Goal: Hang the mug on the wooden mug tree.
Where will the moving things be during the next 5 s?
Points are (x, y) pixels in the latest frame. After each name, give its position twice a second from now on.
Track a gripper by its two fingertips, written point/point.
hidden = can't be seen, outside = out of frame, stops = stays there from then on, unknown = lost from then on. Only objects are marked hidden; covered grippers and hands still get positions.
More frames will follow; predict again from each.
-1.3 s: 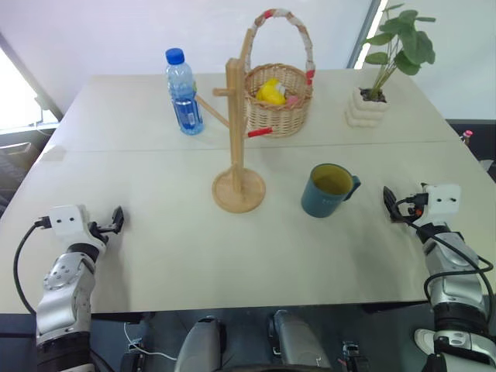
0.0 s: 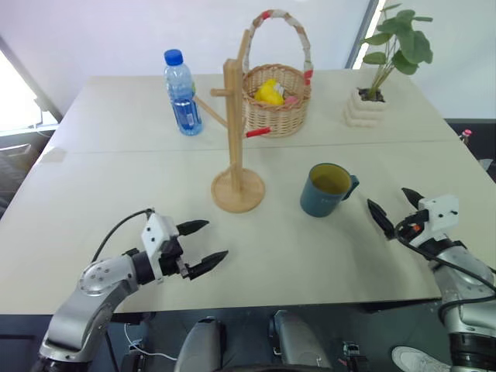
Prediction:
teal mug with yellow interior: (328, 190) (328, 190) (325, 189) (326, 190) (315, 183) (294, 170) (278, 161) (269, 159) (262, 162) (258, 163) (255, 163)
left gripper: (209, 222)/(229, 251) (223, 225)/(241, 257) (224, 226)/(242, 258) (224, 223)/(242, 255) (221, 212)/(240, 244) (214, 195)/(235, 226) (211, 186)/(233, 217) (213, 180)/(235, 211) (214, 176)/(236, 207) (203, 173)/(227, 199) (178, 173)/(207, 188)
right gripper: (367, 198)/(401, 188) (348, 193)/(381, 180) (339, 191)/(366, 175) (343, 188)/(357, 181) (331, 172)/(336, 168) (305, 147)/(308, 141) (284, 133)/(286, 126) (272, 132)/(273, 125) (265, 137)/(267, 118) (295, 142)/(305, 118) (329, 151)/(348, 134)

